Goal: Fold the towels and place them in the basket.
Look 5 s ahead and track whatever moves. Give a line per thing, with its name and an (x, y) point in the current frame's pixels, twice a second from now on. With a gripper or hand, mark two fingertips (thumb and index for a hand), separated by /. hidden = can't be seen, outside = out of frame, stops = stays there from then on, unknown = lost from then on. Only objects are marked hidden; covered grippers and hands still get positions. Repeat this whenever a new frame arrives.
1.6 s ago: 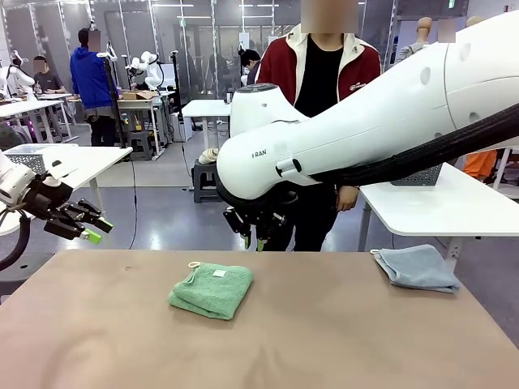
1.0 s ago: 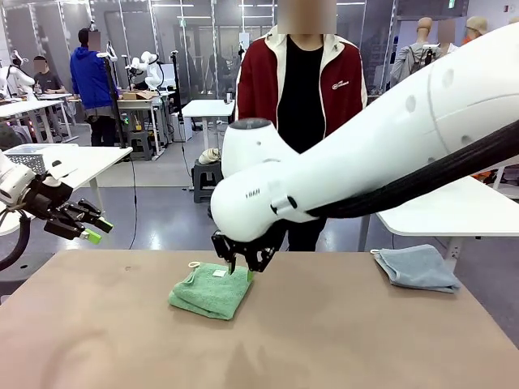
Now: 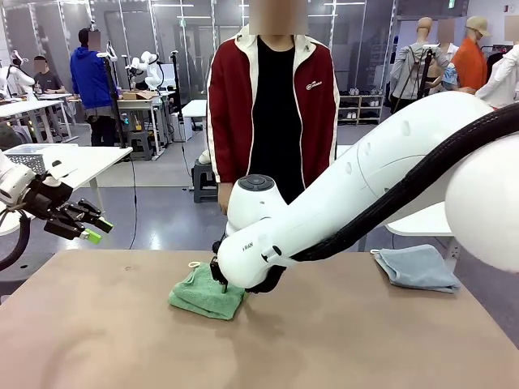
green towel: (212, 290) (211, 290) (209, 290) (209, 290) (212, 289) (241, 278) (295, 255) (338, 241) (374, 239) (396, 237) (399, 239)
hand on the left: (232, 210)/(228, 216) (232, 210)/(228, 216) (232, 211)/(228, 216) (237, 210)/(233, 216) (242, 209)/(239, 215) (249, 209)/(247, 215) (257, 209)/(255, 215) stops
robot's right gripper: (243, 297)/(224, 290) (240, 296)/(227, 293) (234, 294)/(232, 293) (234, 294)/(232, 293) (234, 294)/(232, 293) (263, 268)/(261, 268) (305, 235)/(303, 236) (352, 218)/(350, 219) (389, 214)/(387, 214) (403, 215)/(401, 216) (401, 215)/(399, 216)

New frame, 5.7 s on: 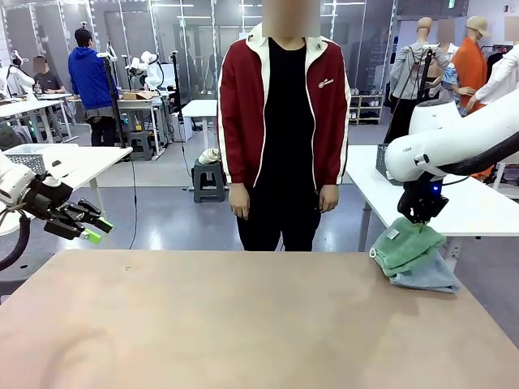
green towel: (408, 246) (412, 251) (417, 256) (419, 259) (419, 259) (419, 259) (419, 259) (419, 259) (413, 256) (398, 230) (397, 161)
blue-gray towel: (417, 268) (417, 268) (417, 268) (417, 268) (417, 268) (417, 268) (417, 268) (417, 268) (412, 267) (398, 241) (399, 170)
hand on the left: (247, 213)/(246, 220) (240, 215)/(239, 221) (234, 216)/(232, 223) (235, 219)/(233, 226) (249, 223)/(247, 230) (263, 227)/(261, 235) (279, 230)/(276, 238) (281, 228)/(277, 236) (271, 225)/(267, 234) (269, 237)/(266, 246) (299, 249)/(292, 257)
hand on the right: (320, 207)/(322, 212) (314, 207)/(316, 212) (308, 207)/(311, 212) (311, 210)/(313, 216) (326, 218)/(326, 224) (340, 225)/(340, 232) (351, 231)/(349, 237) (386, 225)/(389, 232) (409, 240)/(422, 245) (397, 222)/(410, 226) (391, 153)/(394, 155)
robot's right gripper: (420, 232)/(419, 232) (431, 244)/(429, 245) (446, 247)/(428, 250) (477, 207)/(451, 211) outside outside outside stops

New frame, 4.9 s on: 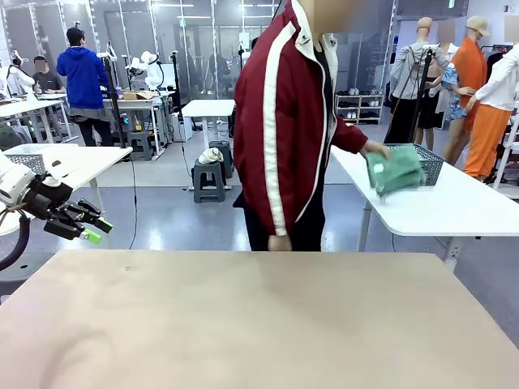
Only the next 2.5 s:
green towel: (394, 168) (410, 135) (409, 156) stops
blue-gray towel: (397, 176) (410, 145) (409, 167) stops
hand on the left: (290, 254)/(285, 262) (332, 231)/(322, 237) (348, 214)/(337, 220) (356, 216)/(345, 221) (356, 224)/(345, 230) (355, 230)/(345, 237)
hand on the right: (387, 160)/(392, 160) (405, 126)/(400, 134) (401, 155)/(401, 158) (400, 142)/(404, 135) outside outside

